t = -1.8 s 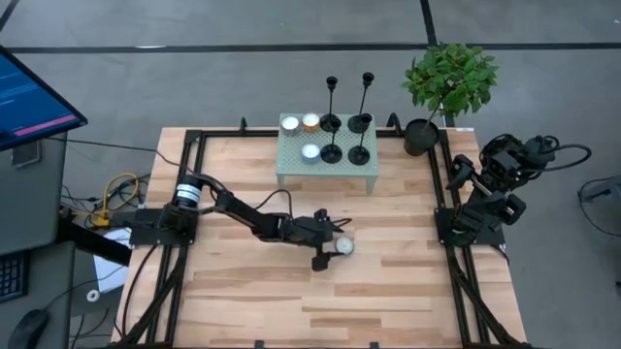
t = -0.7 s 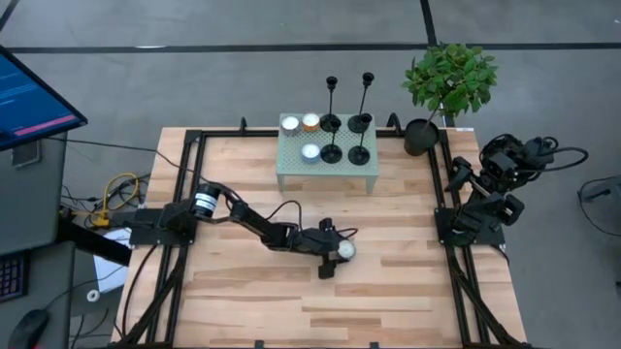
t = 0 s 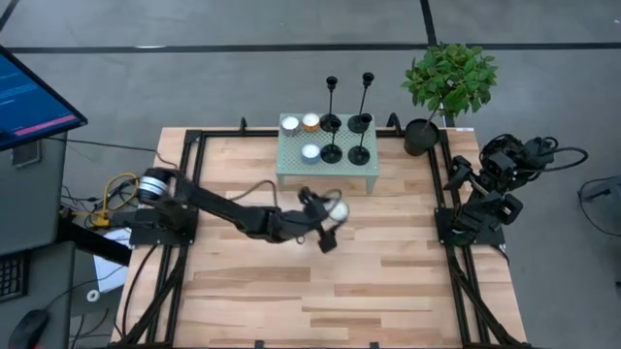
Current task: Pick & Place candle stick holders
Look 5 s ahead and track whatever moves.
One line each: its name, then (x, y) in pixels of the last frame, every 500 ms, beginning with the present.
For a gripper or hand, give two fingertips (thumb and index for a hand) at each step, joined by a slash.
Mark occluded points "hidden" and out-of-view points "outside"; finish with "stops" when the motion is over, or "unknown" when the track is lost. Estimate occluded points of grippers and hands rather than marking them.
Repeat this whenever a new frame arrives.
white candle in grey-blue holder: (337, 210) (300, 178) (281, 156) (286, 154) stops
robot's left gripper: (337, 201)/(346, 221) (288, 154)/(305, 169) (276, 146)/(292, 159) (282, 144)/(296, 157) (285, 147)/(298, 160) (285, 147)/(299, 160) (284, 146)/(299, 161) (287, 146)/(301, 161) (287, 145)/(301, 161) (283, 137)/(297, 154) (269, 125)/(284, 141)
robot's right gripper: (465, 205)/(446, 189) (465, 205)/(446, 189) (465, 206)/(446, 189) (465, 205)/(446, 189) (465, 205)/(446, 189) (466, 204)/(447, 188) (466, 205)/(447, 188) (466, 204)/(447, 187) (466, 204)/(447, 187) (466, 203)/(447, 187) (471, 194)/(452, 177)

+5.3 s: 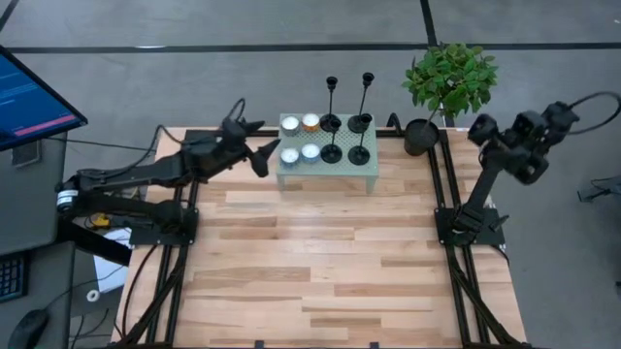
robot's left gripper: (258, 120)/(273, 136) (232, 116)/(238, 134) (220, 140)/(216, 159) (240, 160)/(237, 175) (251, 173)/(250, 186) (256, 184)/(256, 197) (258, 194)/(258, 207) (257, 195)/(258, 206) (251, 203)/(242, 214) (245, 176)/(248, 183) (247, 191)/(246, 205)
robot's right gripper: (489, 156)/(470, 140) (493, 142)/(476, 126) (500, 146)/(483, 127) (500, 169)/(482, 148) (480, 197)/(462, 176) (446, 233)/(431, 212) (430, 244)/(418, 222) (408, 214)/(407, 195) (405, 203)/(408, 186) stops

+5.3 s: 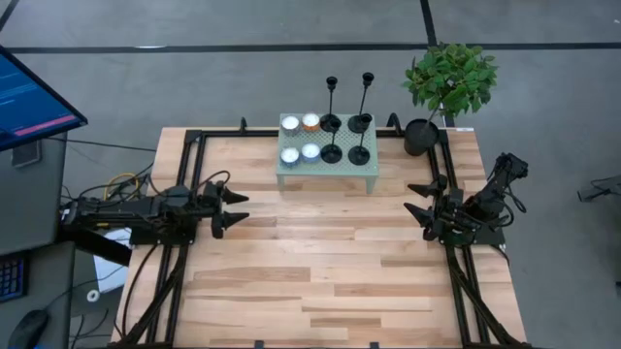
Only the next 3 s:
human hand: outside outside (5, 341)/(17, 330) (12, 335)/(26, 324) (19, 328)/(36, 318) (26, 322)/(46, 312) (23, 327)/(42, 316)

